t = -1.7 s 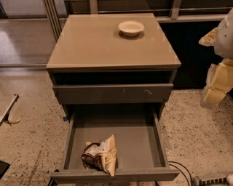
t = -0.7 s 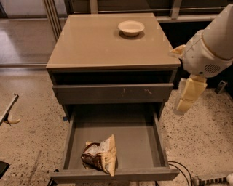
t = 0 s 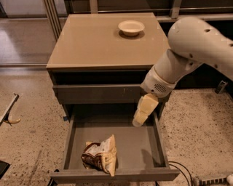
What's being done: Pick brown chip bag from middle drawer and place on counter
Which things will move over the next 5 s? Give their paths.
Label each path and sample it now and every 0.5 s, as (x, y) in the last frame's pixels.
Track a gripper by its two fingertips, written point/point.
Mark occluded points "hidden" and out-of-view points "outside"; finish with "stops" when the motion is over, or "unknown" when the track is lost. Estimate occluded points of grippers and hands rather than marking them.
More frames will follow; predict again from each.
brown chip bag: (101, 155) (101, 155) (101, 155) (101, 155) (101, 155) (101, 155) (100, 157) (98, 158) (97, 158) (101, 156) (113, 145)
robot gripper: (137, 124)/(140, 86) (124, 128)/(133, 94) (112, 133)/(125, 102) (103, 136)/(120, 111) (99, 141)/(117, 123) (92, 147)/(112, 138) (86, 154)/(106, 149) (84, 159)/(101, 154) (89, 158)/(98, 154) (95, 154)/(100, 151) (107, 143)/(111, 139)

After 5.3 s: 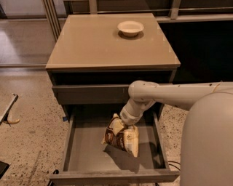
brown chip bag: (122, 136) (135, 122) (148, 108) (156, 89) (158, 71) (155, 57) (146, 52) (138, 50) (138, 48) (135, 44) (132, 40)
robot gripper: (115, 134)/(119, 130) (127, 121)/(131, 117) (141, 108)/(144, 103) (148, 88)/(151, 82) (151, 68)/(154, 64) (150, 53)/(153, 50) (144, 46)/(147, 43) (137, 42)/(140, 39) (136, 41)/(139, 38) (133, 37)/(136, 34) (130, 33)/(133, 31)

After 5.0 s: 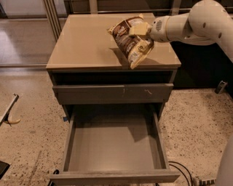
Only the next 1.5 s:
brown chip bag: (132, 40) (129, 42) (127, 45) (127, 47)
robot gripper: (130, 33)/(133, 31) (127, 35)/(130, 33) (124, 37)/(128, 35) (123, 39)/(127, 36)

